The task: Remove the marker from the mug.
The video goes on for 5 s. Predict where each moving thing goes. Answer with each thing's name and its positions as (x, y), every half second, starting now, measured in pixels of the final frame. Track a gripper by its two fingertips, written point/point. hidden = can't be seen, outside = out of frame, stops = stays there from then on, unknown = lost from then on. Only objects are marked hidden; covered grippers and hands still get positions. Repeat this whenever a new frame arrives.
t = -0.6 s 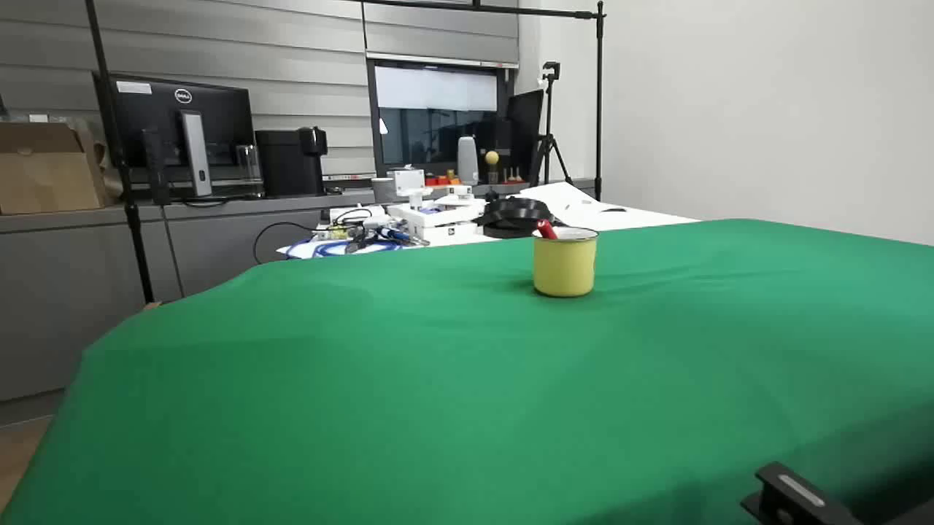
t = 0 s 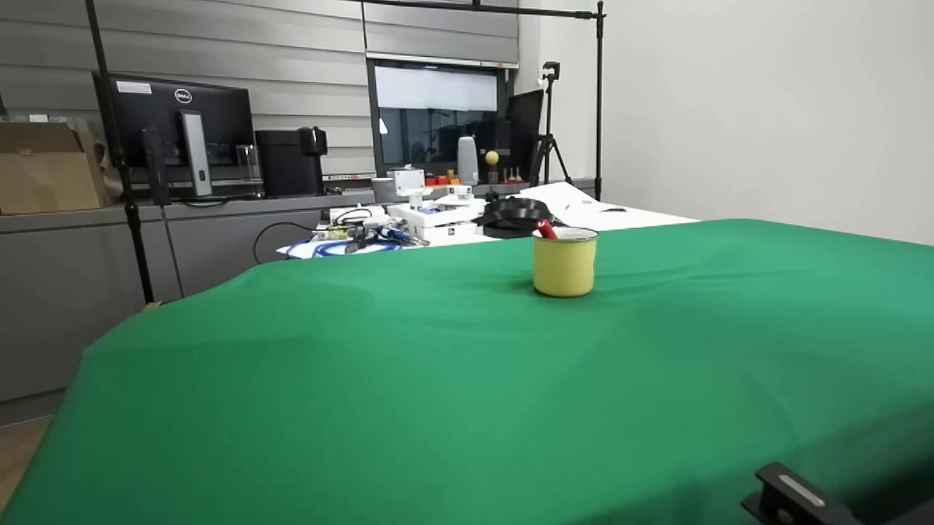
black robot gripper: outside outside outside outside (613, 69)/(642, 42) (606, 86)/(632, 58) (603, 95)/(626, 66) (580, 147)/(578, 120) (566, 193)/(542, 170) (562, 218)/(534, 192) (562, 237)/(534, 210)

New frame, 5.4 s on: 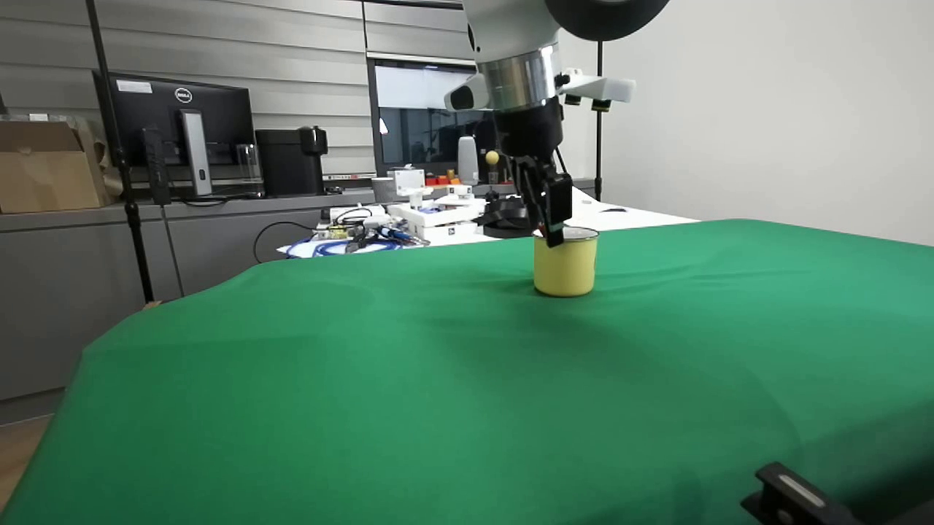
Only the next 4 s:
marker with red cap: (565, 257) (566, 254) (565, 241) (581, 211) (596, 182) (639, 200) (688, 246) (699, 281) (708, 308)
black robot gripper: (555, 245)/(536, 223) (544, 240)/(541, 232) (540, 227)/(539, 220) (556, 200)/(557, 193) (572, 173)/(575, 165) (613, 194)/(618, 187) (660, 242)/(661, 234) (673, 276)/(660, 263) (683, 300)/(660, 284)

